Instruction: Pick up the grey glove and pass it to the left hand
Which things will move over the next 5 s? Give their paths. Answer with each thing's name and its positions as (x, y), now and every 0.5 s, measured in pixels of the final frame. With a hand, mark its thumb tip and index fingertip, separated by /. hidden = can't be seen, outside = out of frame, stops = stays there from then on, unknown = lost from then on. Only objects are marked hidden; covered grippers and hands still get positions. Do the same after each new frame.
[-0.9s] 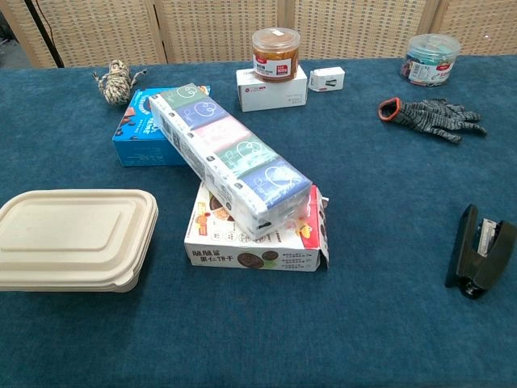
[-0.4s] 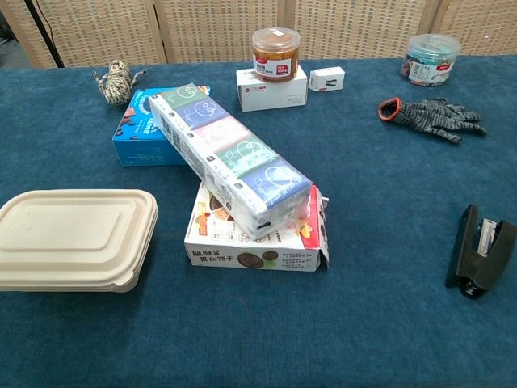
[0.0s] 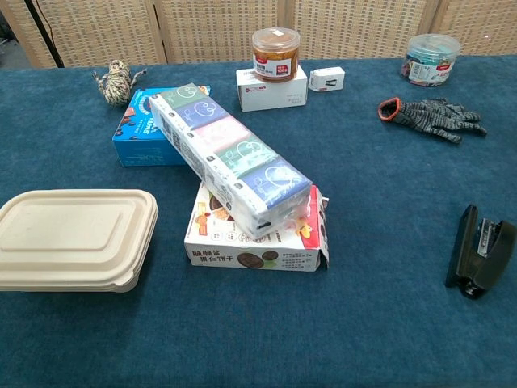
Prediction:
grey knit glove with orange cuff: (432, 118) (432, 118) (432, 118) (433, 117) (435, 116) (443, 111) (418, 62) (375, 37) (342, 37) (342, 46) (347, 53)
right robot hand: outside (464, 117)/(433, 56) (431, 126)/(403, 70) (425, 124)/(401, 87) (434, 120)/(415, 101) (435, 112)/(417, 91) (413, 67)/(390, 42) (367, 45)/(350, 15) (330, 43)/(327, 13) (329, 50)/(325, 18) (332, 57)/(325, 22)
left robot hand: outside outside outside outside outside outside (0, 85)/(48, 12) (76, 102)/(144, 16) (172, 113)/(257, 20) (201, 108)/(293, 19) (199, 110)/(295, 21)

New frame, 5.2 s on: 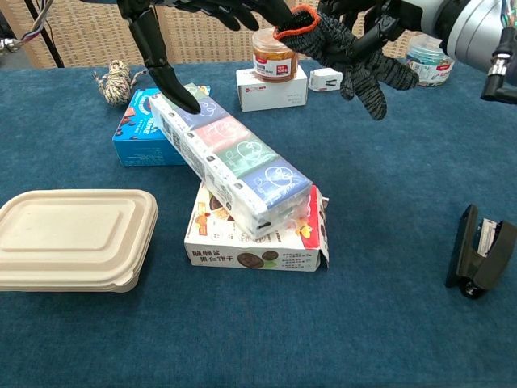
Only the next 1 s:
left robot hand: (199, 112)/(294, 23) (206, 112)/(297, 23) (211, 112)/(300, 18)

